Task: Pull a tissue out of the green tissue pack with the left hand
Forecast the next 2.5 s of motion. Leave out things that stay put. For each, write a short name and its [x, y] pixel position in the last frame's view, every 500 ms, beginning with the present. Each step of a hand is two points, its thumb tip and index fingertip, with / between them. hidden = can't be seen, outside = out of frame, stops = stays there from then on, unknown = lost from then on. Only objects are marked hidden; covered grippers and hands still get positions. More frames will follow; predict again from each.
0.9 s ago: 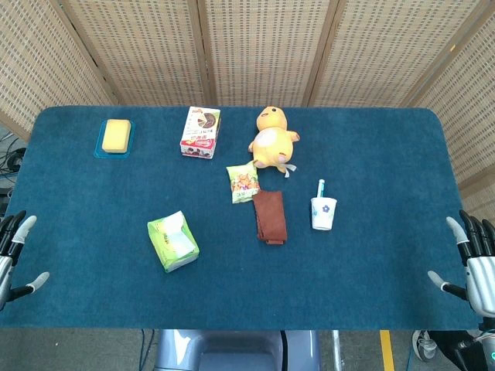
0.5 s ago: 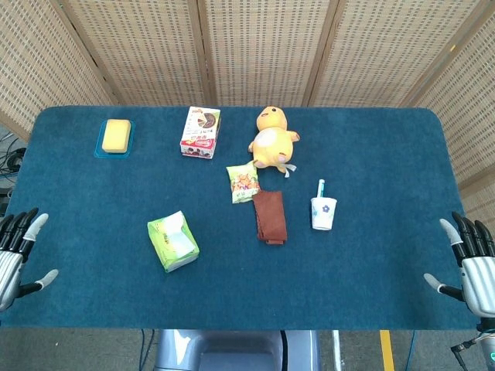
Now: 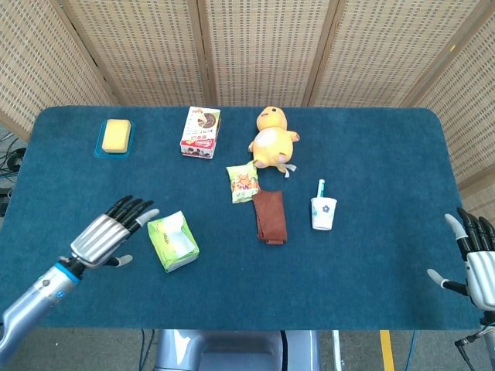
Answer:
white tissue: [176, 235] [176, 235] [176, 235] [180, 231] [201, 201] [230, 165]
left hand: [131, 257]/[158, 211] [168, 255]/[206, 220] [177, 246]/[192, 231] [176, 231]/[185, 220] [190, 193]/[198, 179] [208, 166]/[212, 156]

